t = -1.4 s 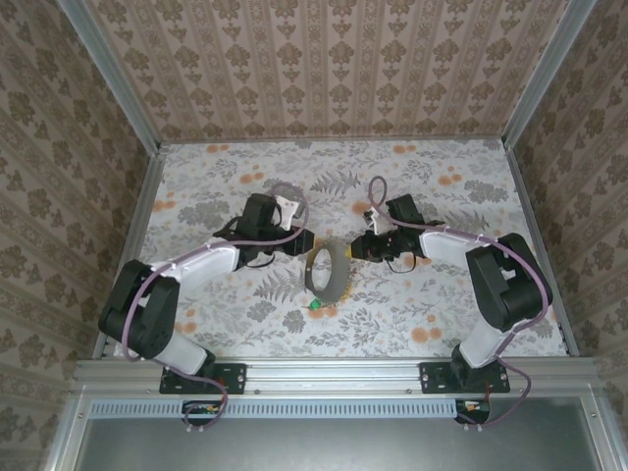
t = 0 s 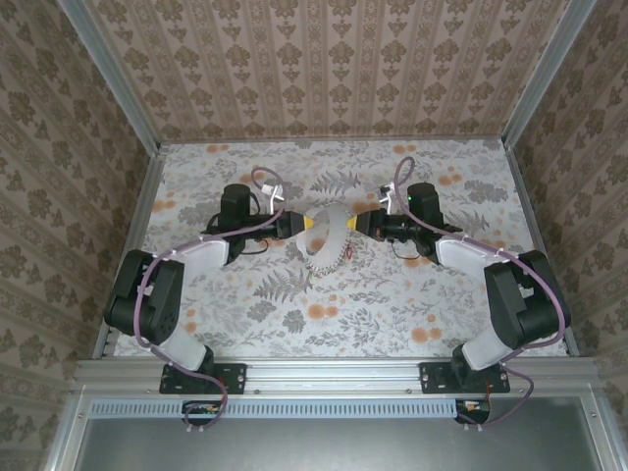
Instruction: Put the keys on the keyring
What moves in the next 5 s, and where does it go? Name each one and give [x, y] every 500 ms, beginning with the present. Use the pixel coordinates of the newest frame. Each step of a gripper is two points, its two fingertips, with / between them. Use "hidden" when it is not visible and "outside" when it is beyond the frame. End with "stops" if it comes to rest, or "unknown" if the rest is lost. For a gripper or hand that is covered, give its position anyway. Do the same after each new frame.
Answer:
large metal keyring plate: [325, 238] [319, 229] [312, 220] [306, 211] [310, 209] [312, 207] stops
key with green tag: [309, 277] [297, 263] [286, 249] [274, 235] [277, 235] stops
key with red tag: [348, 253] [338, 244] [327, 236] [317, 227] [321, 227] [324, 225] stops
robot's left gripper: [312, 224]/[312, 224] [304, 198]/[304, 198] [298, 207]/[298, 207] [307, 197]/[307, 197] [311, 194]/[311, 194] [313, 190]/[313, 190] stops
robot's right gripper: [350, 224]/[351, 225] [367, 207]/[376, 207] [373, 223]/[382, 215] [331, 248]/[336, 239] [315, 246]/[321, 237] [310, 243]/[316, 234] [313, 234]/[320, 226] [317, 228]/[321, 224] stops

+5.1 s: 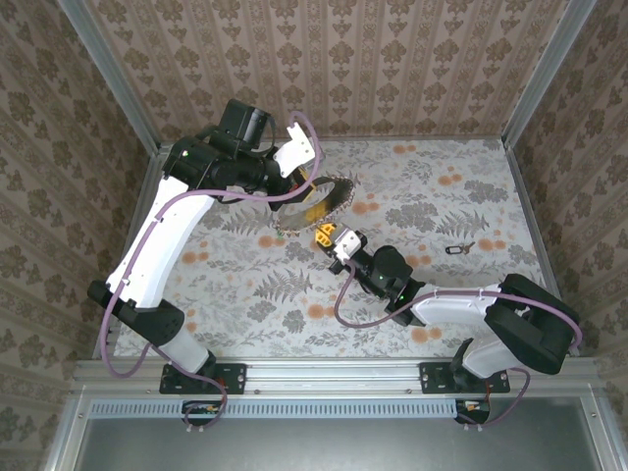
robot's right gripper: [317, 230]/[319, 227] [317, 228]/[321, 225] [315, 231]/[318, 227] [316, 227]/[320, 223] [316, 228]/[323, 222] [314, 228]/[320, 222] [317, 227]/[321, 222] [326, 226]/[331, 222] [323, 226]/[326, 222] [319, 223]/[323, 219] [317, 226]/[320, 222]

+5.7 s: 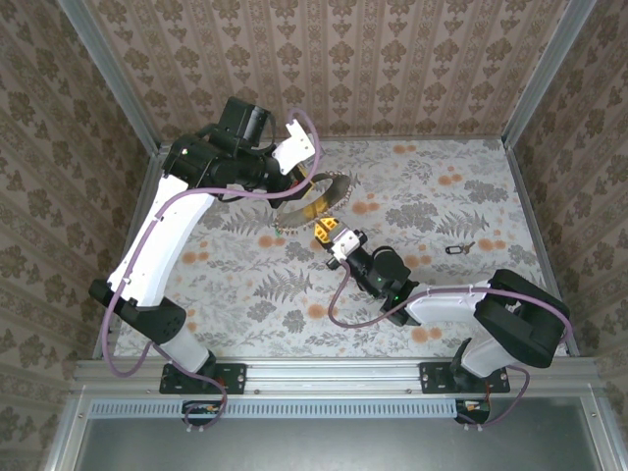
large metal keyring plate: [313, 202] [314, 201] [314, 200] [315, 198] [313, 204] [311, 216] [319, 238] [322, 255] [326, 256] [328, 259] [329, 267]
key with green tag: [281, 232] [281, 232] [281, 233] [281, 234] [288, 242] [290, 253] [301, 275] [301, 280] [308, 282] [313, 287] [318, 298]
key with red tag: [324, 220] [324, 219] [325, 218] [326, 218] [328, 229] [333, 240] [341, 255] hidden hidden [356, 263] hidden
robot's left gripper: [312, 187]/[312, 187] [312, 186]/[312, 186] [312, 185]/[312, 185] [311, 182]/[311, 182] [298, 183]/[298, 183] [300, 200]/[302, 199] [307, 235]/[310, 233] [306, 255]/[315, 250] [288, 230]/[298, 228] [296, 217]/[303, 224] [318, 230]/[322, 240]
robot's right gripper: [317, 224]/[321, 220] [316, 220]/[319, 217] [317, 216]/[318, 216] [323, 217]/[324, 216] [333, 220]/[333, 219] [336, 231]/[336, 230] [339, 245]/[339, 245] [340, 264]/[340, 263] [342, 251]/[342, 251] [348, 242]/[348, 242] [340, 249]/[340, 248]

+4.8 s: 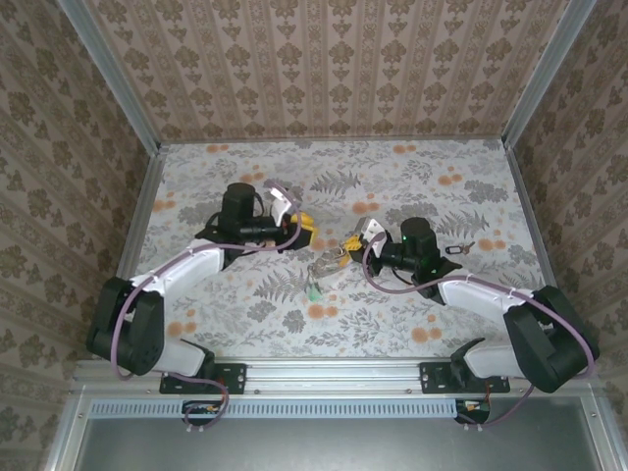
large metal keyring plate: [328, 264] [331, 271] [333, 270] [336, 269] [343, 275] [337, 269] [333, 271] [337, 271] [340, 270] stops
key with green tag: [312, 292] [326, 307] [327, 302] [329, 297] [349, 307] [334, 299] [327, 298] [328, 299] [331, 299] [336, 299] [340, 298]
robot's left gripper: [312, 223]/[317, 232] [321, 235]/[323, 244] [331, 248]/[332, 257] [338, 257]/[339, 265] [337, 257]/[338, 264] [336, 256]/[336, 264] [321, 246]/[324, 255] [334, 248]/[335, 257] [337, 254]/[337, 262] [339, 264]/[339, 268] [341, 259]/[341, 263]
robot's right gripper: [345, 245]/[345, 245] [339, 254]/[339, 254] [341, 254]/[341, 253] [344, 255]/[344, 254] [346, 266]/[346, 265] [341, 258]/[341, 258] [339, 261]/[339, 260] [342, 261]/[342, 261] stops

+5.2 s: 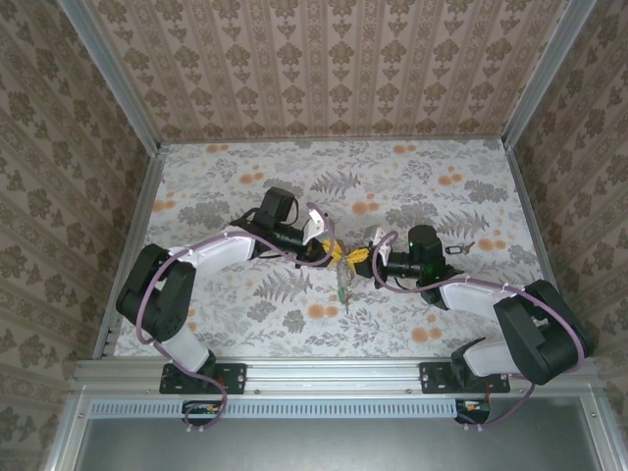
key with green tag: [342, 297] [332, 298] [333, 299] [333, 299] [333, 299] [333, 300] [335, 300] [340, 304] [340, 307] [328, 306] [330, 305]
robot's left gripper: [340, 253]/[340, 259] [340, 269]/[339, 272] [333, 257]/[333, 264] [339, 257]/[338, 265] [343, 257]/[342, 264] [344, 261]/[344, 261] [340, 257]/[340, 257] stops

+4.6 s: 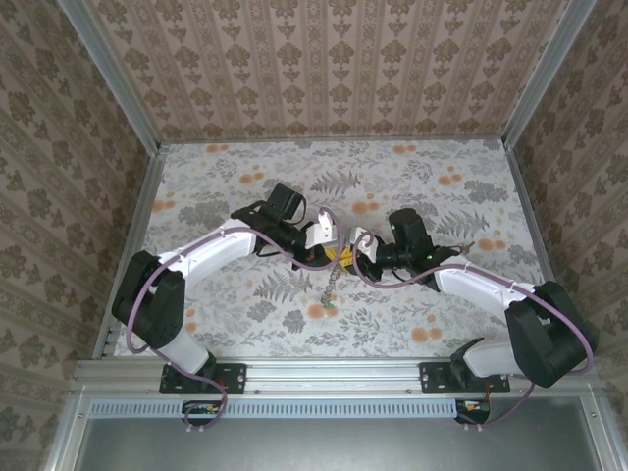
robot's left gripper: [335, 261]/[335, 261] [335, 258]/[335, 259] [330, 252]/[331, 259] [335, 251]/[335, 258] [334, 254]/[334, 258] [332, 249]/[332, 256] [335, 255]/[335, 260] [336, 257]/[336, 258] [338, 256]/[338, 260] [338, 258]/[338, 258] [333, 255]/[333, 255]
robot's right gripper: [340, 263]/[341, 258] [338, 259]/[339, 259] [340, 257]/[340, 256] [338, 256]/[338, 255] [338, 256]/[339, 255] [338, 256]/[339, 255] [339, 256]/[339, 255] [339, 256]/[339, 256] [339, 257]/[339, 257] [340, 259]/[341, 256] [360, 238]/[367, 231]

